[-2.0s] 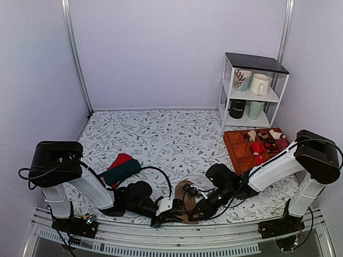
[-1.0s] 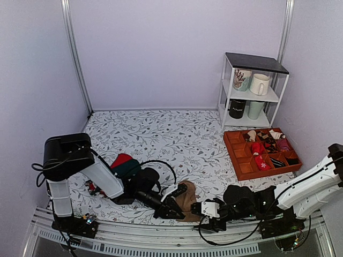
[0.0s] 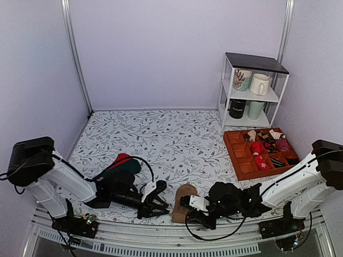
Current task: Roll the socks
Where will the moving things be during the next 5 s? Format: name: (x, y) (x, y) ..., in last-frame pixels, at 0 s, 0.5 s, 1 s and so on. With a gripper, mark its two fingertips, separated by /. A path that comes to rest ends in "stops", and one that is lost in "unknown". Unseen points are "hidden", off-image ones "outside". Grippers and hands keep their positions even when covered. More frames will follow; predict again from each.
brown sock: (184, 203) (185, 203) (186, 204) (185, 205) (186, 205) (189, 205) (191, 201) (190, 200) (190, 200) (189, 203) (189, 206)
robot's left gripper: (168, 207)/(169, 213) (177, 209)/(177, 219) (181, 209)/(180, 219) (174, 201)/(175, 225) (178, 210)/(178, 222) (182, 215)/(182, 216) (181, 212)/(181, 213) (181, 213)/(181, 214) (181, 211)/(181, 214) (173, 197)/(174, 213) (181, 204)/(180, 221)
robot's right gripper: (187, 219)/(188, 216) (187, 214)/(188, 212) (187, 215)/(188, 214) (187, 215)/(188, 214) (187, 216)/(188, 215) (188, 218)/(190, 215) (197, 213)/(198, 202) (192, 220)/(193, 207) (190, 217)/(190, 212) (189, 215)/(190, 213) (192, 216)/(193, 214)

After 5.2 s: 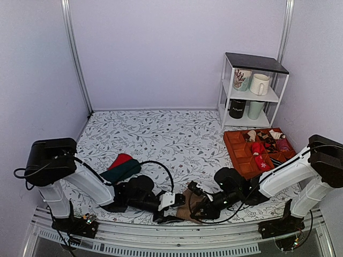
brown sock: (189, 207) (190, 207) (195, 206) (196, 204) (193, 203) (190, 203) (189, 203) (190, 203) (194, 202) stops
robot's left gripper: (184, 204)/(183, 220) (184, 212)/(184, 219) (189, 213)/(189, 215) (187, 212)/(187, 213) (187, 212)/(187, 213) (174, 205)/(174, 211) (181, 199)/(181, 215) (185, 206)/(184, 213) (190, 207)/(190, 208) stops
robot's right gripper: (192, 217)/(193, 215) (192, 217)/(193, 216) (197, 213)/(200, 207) (199, 223)/(201, 207) (194, 221)/(196, 208) (189, 214)/(190, 210) (189, 212)/(191, 209) (189, 213)/(190, 210) (194, 210)/(199, 203) (207, 210)/(211, 197) (198, 211)/(203, 199)

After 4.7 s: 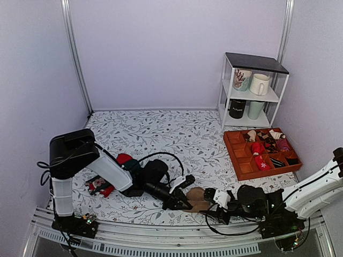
brown sock: (196, 200) (196, 200) (196, 200) (194, 201) (192, 202) (189, 204) (188, 204) (191, 204) (197, 203) stops
robot's left gripper: (189, 207)/(189, 208) (189, 207)/(189, 208) (189, 207)/(189, 208) (188, 207)/(188, 208) (181, 201)/(182, 207) (183, 200)/(182, 214) (183, 203)/(182, 217) (186, 208)/(186, 209) (192, 206)/(193, 207) stops
robot's right gripper: (200, 211)/(204, 199) (197, 209)/(203, 197) (199, 215)/(205, 204) (194, 213)/(198, 206) (194, 212)/(196, 209) (192, 213)/(194, 211) (191, 214)/(193, 212) (191, 214)/(194, 212) (199, 212)/(205, 204) (194, 217)/(201, 202) (200, 215)/(209, 194)

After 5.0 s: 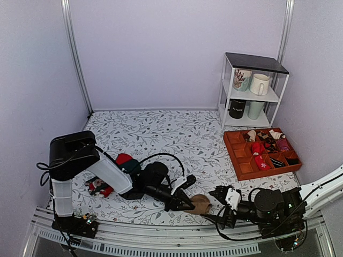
brown sock: (198, 205) (198, 205) (196, 205) (192, 204) (185, 204) (186, 204) (192, 205) stops
robot's left gripper: (191, 207)/(191, 208) (191, 208)/(191, 209) (191, 208)/(191, 209) (183, 200)/(184, 206) (180, 198)/(179, 210) (182, 201)/(182, 211) (187, 204)/(187, 206) (189, 205)/(190, 207) stops
robot's right gripper: (200, 215)/(209, 194) (198, 223)/(205, 206) (197, 217)/(202, 208) (196, 209)/(198, 206) (190, 209)/(192, 207) (191, 209)/(192, 207) (192, 209)/(197, 205) (194, 208)/(198, 197) (196, 211)/(205, 196) (196, 207)/(206, 196) (195, 209)/(204, 200)

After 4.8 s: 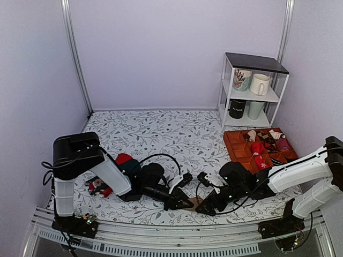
brown sock: (194, 205) (195, 205) (196, 206) (205, 182) (232, 152) (242, 143) (240, 136) (238, 130) (237, 131) (235, 135) (235, 137)
robot's left gripper: (190, 206)/(190, 207) (190, 207)/(191, 208) (190, 205)/(191, 207) (174, 187)/(180, 204) (158, 163)/(169, 181) (157, 161)/(167, 177) (158, 162)/(167, 178) (156, 162)/(166, 178) (156, 163)/(165, 179) (155, 162)/(164, 179) (153, 164)/(163, 181)
robot's right gripper: (196, 210)/(206, 199) (195, 209)/(202, 202) (196, 208)/(199, 206) (204, 190)/(207, 188) (236, 151)/(240, 151) (245, 152)/(248, 152) (240, 136)/(244, 136) (238, 136)/(241, 134) (238, 130)/(241, 128) (236, 137)/(239, 135) (236, 138)/(239, 136)

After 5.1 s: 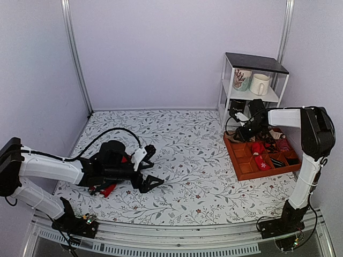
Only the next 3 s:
robot's right gripper: (236, 138)/(239, 137) (235, 141)/(238, 139) (233, 141)/(239, 138) (228, 130)/(236, 128) (233, 137)/(236, 137) (235, 142)/(237, 142) (232, 130)/(237, 130)

